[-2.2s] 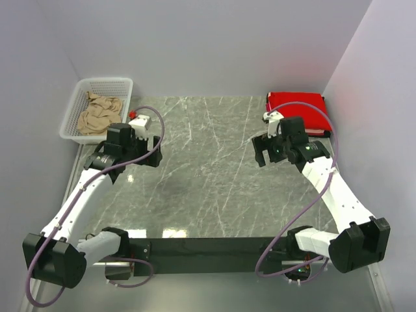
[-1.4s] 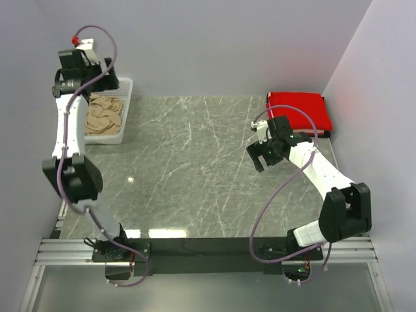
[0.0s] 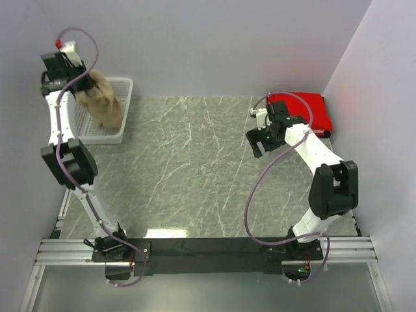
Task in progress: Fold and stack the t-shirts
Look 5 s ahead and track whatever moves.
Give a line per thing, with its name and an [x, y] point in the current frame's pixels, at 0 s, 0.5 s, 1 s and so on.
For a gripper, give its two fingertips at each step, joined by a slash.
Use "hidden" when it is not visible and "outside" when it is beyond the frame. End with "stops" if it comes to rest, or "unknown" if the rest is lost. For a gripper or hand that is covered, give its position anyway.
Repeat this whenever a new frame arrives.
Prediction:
tan t-shirt: [100, 100] [158, 80] [216, 181] [216, 181] [216, 181] [216, 180] [218, 173] [219, 132] [218, 66] [217, 110] [217, 154]
robot's left gripper: [94, 81]/[94, 81] [153, 67]/[153, 67] [150, 146]/[163, 149] [164, 166]/[175, 173] [178, 157]/[185, 160] [182, 148]/[187, 150] [184, 153]/[184, 153] [164, 84]/[164, 84] [136, 29]/[136, 29] [146, 171]/[147, 174] [143, 168]/[148, 173]
robot's right gripper: [256, 156]/[272, 147] [269, 146]/[288, 140] [268, 159]/[285, 153] [254, 178]/[267, 175] [256, 177]/[256, 177] [257, 170]/[257, 170] [261, 161]/[261, 161] [276, 100]/[276, 100] [310, 42]/[310, 42] [267, 176]/[268, 174] [245, 161]/[246, 159]

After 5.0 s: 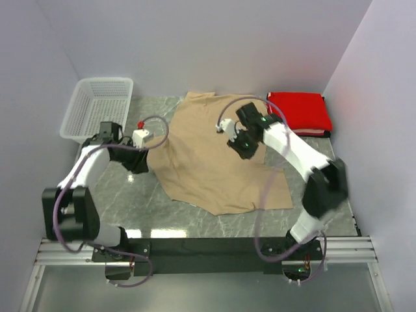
tan t-shirt: [217, 157] [212, 163] [206, 170] [201, 175] [201, 175] [202, 176] [212, 183] [211, 176] [208, 166] [206, 159] [205, 159]
robot's left gripper: [144, 166]/[149, 170] [155, 163]/[158, 164] [131, 171]/[132, 171] [143, 162]/[148, 162] [139, 149]/[144, 150] [136, 132]/[141, 133] [139, 143]/[144, 144] [145, 171]/[149, 173] [147, 120]/[153, 122] [150, 143]/[156, 147] [148, 180]/[153, 184]
robot's right gripper: [243, 158]/[244, 156] [250, 161]/[250, 161] [243, 186]/[244, 186] [241, 151]/[241, 151] [249, 158]/[250, 158] [259, 169]/[259, 169] [265, 193]/[265, 193] [263, 188]/[263, 188] [250, 168]/[250, 168] [254, 167]/[256, 165] [270, 183]/[270, 183]

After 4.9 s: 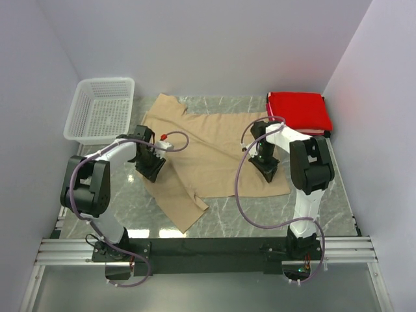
tan t-shirt: [206, 159] [198, 161] [197, 166] [197, 167] [197, 170] [197, 173] stops
robot's left gripper: [150, 177]/[155, 181] [123, 182]/[127, 186] [128, 178]/[132, 183] [124, 205]/[127, 211] [127, 178]/[130, 185] [130, 195]/[132, 199] [128, 163]/[134, 170] [136, 130]/[145, 135] [141, 129]/[150, 135] [138, 120]/[151, 126] [143, 117]/[154, 121]
robot's right gripper: [269, 182]/[269, 182] [267, 194]/[267, 194] [265, 185]/[266, 185] [267, 194]/[268, 194] [268, 187]/[268, 187] [270, 196]/[270, 196] [257, 158]/[262, 154] [262, 132]/[267, 130] [262, 126]/[269, 123] [264, 128]/[264, 128] [264, 128]/[264, 128]

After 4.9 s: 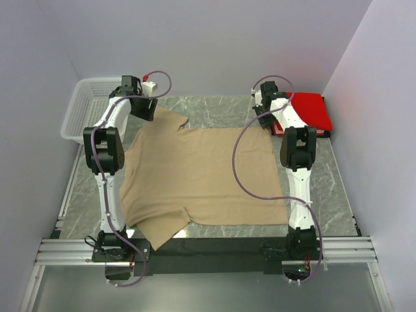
tan t-shirt: [197, 176] [197, 176] [197, 176] [197, 176] [197, 176] [197, 177] [197, 184] [197, 190] stops
robot's left gripper: [142, 115]/[153, 119] [143, 122]/[151, 125] [150, 120]/[154, 122] [151, 123]/[151, 123] [145, 114]/[145, 114] [138, 121]/[138, 121] [134, 139]/[134, 139] [135, 166]/[135, 166] [134, 160]/[134, 160] [131, 159]/[135, 166] [143, 147]/[149, 153]
robot's right gripper: [264, 128]/[264, 128] [263, 128]/[263, 128] [263, 129]/[263, 129] [264, 129]/[264, 129] [267, 121]/[267, 121] [272, 123]/[272, 123] [272, 138]/[272, 138] [272, 152]/[272, 152] [273, 151]/[273, 151] [268, 158]/[273, 153] [257, 147]/[261, 144]

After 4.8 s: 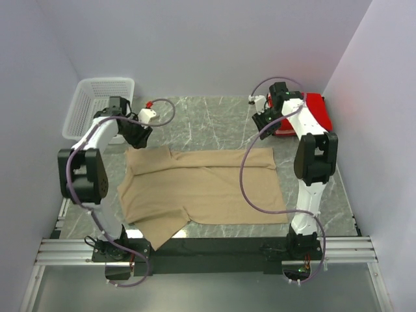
robot's left gripper: [140, 140]/[146, 146] [158, 143]/[163, 149] [165, 145]/[168, 150] [167, 149]/[167, 149] [165, 160]/[167, 163] [166, 143]/[172, 147] [168, 148]/[169, 148] [166, 147]/[166, 147] [167, 185]/[169, 189] [154, 157]/[160, 163] [148, 156]/[154, 161]
robot's right gripper: [261, 139]/[265, 136] [255, 149]/[260, 147] [257, 153]/[261, 151] [258, 153]/[262, 151] [259, 158]/[263, 155] [258, 156]/[263, 153] [258, 155]/[263, 153] [258, 155]/[263, 153] [259, 163]/[264, 160] [259, 159]/[264, 156] [259, 157]/[264, 155]

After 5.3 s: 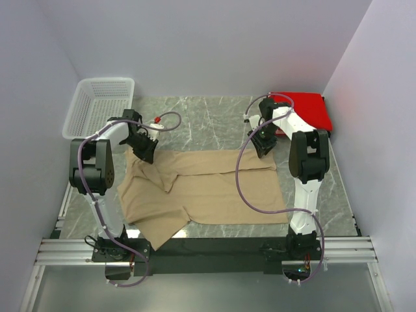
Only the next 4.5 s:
tan t-shirt: [197, 191] [197, 191] [197, 191] [197, 191] [197, 191] [198, 183] [199, 168] stops
robot's left gripper: [152, 162]/[153, 162] [142, 180]/[142, 180] [129, 176]/[134, 185] [133, 156]/[139, 160] [137, 158]/[143, 161] [140, 148]/[146, 151] [141, 133]/[150, 137] [147, 123]/[157, 129] [134, 179]/[140, 187] [132, 185]/[137, 195]
robot's right gripper: [260, 157]/[264, 155] [263, 165]/[267, 163] [267, 165]/[272, 161] [273, 166]/[275, 165] [262, 159]/[262, 159] [265, 148]/[266, 147] [262, 135]/[267, 131] [255, 138]/[265, 131] [269, 184]/[274, 179] [275, 194]/[279, 187]

